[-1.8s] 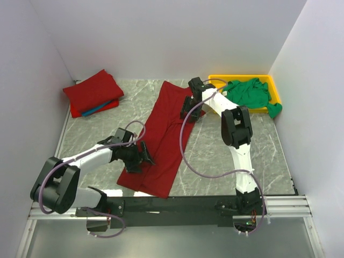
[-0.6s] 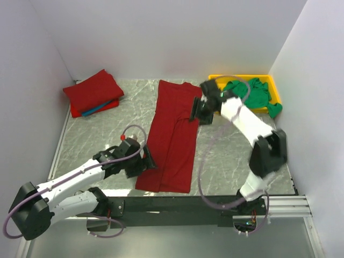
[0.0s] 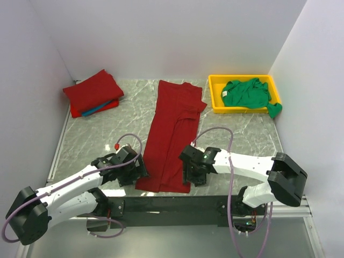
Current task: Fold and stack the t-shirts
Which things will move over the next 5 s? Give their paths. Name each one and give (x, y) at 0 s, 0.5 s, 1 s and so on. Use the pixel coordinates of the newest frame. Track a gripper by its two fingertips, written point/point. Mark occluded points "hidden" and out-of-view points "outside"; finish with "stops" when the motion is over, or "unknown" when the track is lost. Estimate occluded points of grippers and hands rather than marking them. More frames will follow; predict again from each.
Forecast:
dark red t-shirt: (173, 137) (173, 137) (173, 137) (173, 137) (173, 137) (173, 137) (173, 137) (173, 137) (174, 131) (175, 124) (176, 120)
robot's left gripper: (134, 182)/(149, 174) (134, 181)/(149, 174) (134, 181)/(149, 175) (139, 181)/(149, 176) (139, 183)/(147, 180) (139, 184)/(147, 181) (136, 187)/(140, 185) (144, 184)/(144, 184) (144, 173)/(144, 173) (146, 153)/(146, 153) (152, 131)/(152, 131)
robot's right gripper: (184, 185)/(195, 185) (182, 190)/(191, 191) (185, 192)/(190, 192) (190, 193)/(191, 193) (190, 193)/(190, 193) (190, 193)/(190, 193) (191, 193)/(191, 193) (192, 192)/(192, 192) (195, 176)/(195, 176) (197, 157)/(197, 157) (199, 136)/(199, 136)

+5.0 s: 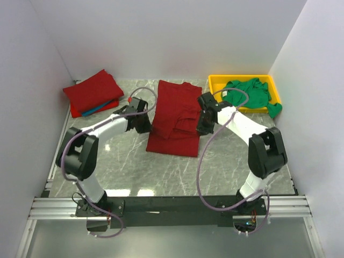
robot's left gripper: (152, 130)/(152, 130) (154, 118)/(154, 118) (147, 116)/(158, 109) (146, 125)/(157, 120) (157, 132)/(166, 129) (157, 135)/(166, 132) (153, 133)/(163, 131) (145, 138)/(156, 136) (143, 141)/(154, 138) stops
robot's right gripper: (199, 135)/(199, 135) (200, 125)/(200, 125) (196, 116)/(204, 119) (176, 124)/(184, 125) (173, 125)/(180, 126) (175, 109)/(182, 111) (181, 108)/(188, 111) (196, 141)/(204, 144) (195, 144)/(203, 148) (195, 148)/(200, 150) (196, 149)/(197, 149)

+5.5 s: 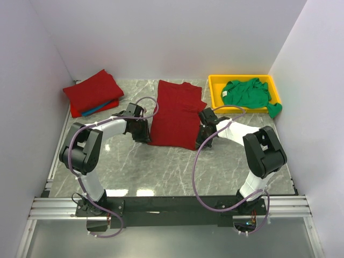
dark red t-shirt: (176, 114) (176, 114) (176, 119) (173, 132) (173, 142) (173, 142) (175, 138) (176, 134) (176, 131) (175, 128) (175, 127)
robot's left gripper: (148, 142)/(151, 141) (151, 142)/(151, 142) (150, 144)/(150, 144) (144, 161)/(144, 161) (143, 164)/(143, 164) (145, 156)/(145, 156) (150, 139)/(150, 139) (151, 123)/(151, 123) (151, 115)/(151, 115) (150, 113)/(150, 113) (139, 110)/(150, 103)
robot's right gripper: (196, 149)/(196, 149) (196, 149)/(196, 149) (198, 152)/(198, 152) (197, 168)/(198, 168) (198, 181)/(198, 181) (200, 172)/(201, 172) (205, 144)/(206, 144) (204, 124)/(204, 125) (201, 113)/(201, 113) (199, 110)/(199, 110) (189, 104)/(203, 107)

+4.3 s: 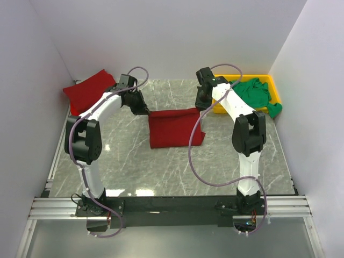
dark red t-shirt: (175, 128) (175, 127) (175, 127) (175, 127) (175, 127) (175, 127) (176, 126) (176, 126) (155, 112) (132, 97) (109, 83)
robot's left gripper: (150, 113)/(150, 113) (143, 112)/(151, 107) (139, 117)/(150, 111) (146, 128)/(156, 122) (150, 131)/(157, 125) (152, 128)/(159, 122) (162, 127)/(170, 122) (164, 124)/(164, 123) (137, 103)/(138, 103) (130, 88)/(131, 88) (105, 71)/(106, 71)
robot's right gripper: (199, 110)/(200, 110) (194, 107)/(200, 108) (189, 110)/(203, 113) (174, 124)/(187, 127) (175, 130)/(188, 133) (175, 130)/(188, 133) (175, 130)/(188, 133) (176, 131)/(189, 133) (184, 132)/(199, 133) (188, 129)/(203, 130) (189, 130)/(203, 131)

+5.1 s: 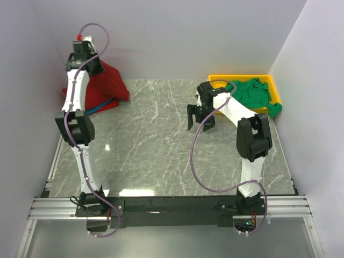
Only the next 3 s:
dark red t-shirt: (106, 81) (98, 73) (97, 84) (93, 88) (91, 94) stops
robot's left gripper: (102, 69)/(103, 69) (90, 59)/(90, 59) (88, 73)/(89, 72) (77, 83)/(81, 80) (71, 100)/(85, 89) (116, 108)/(132, 100) (138, 123)/(155, 119)
robot's right gripper: (189, 130)/(203, 131) (188, 129)/(202, 130) (187, 128)/(202, 129) (187, 129)/(201, 130) (188, 126)/(203, 126) (195, 120)/(210, 121) (201, 124)/(217, 125)

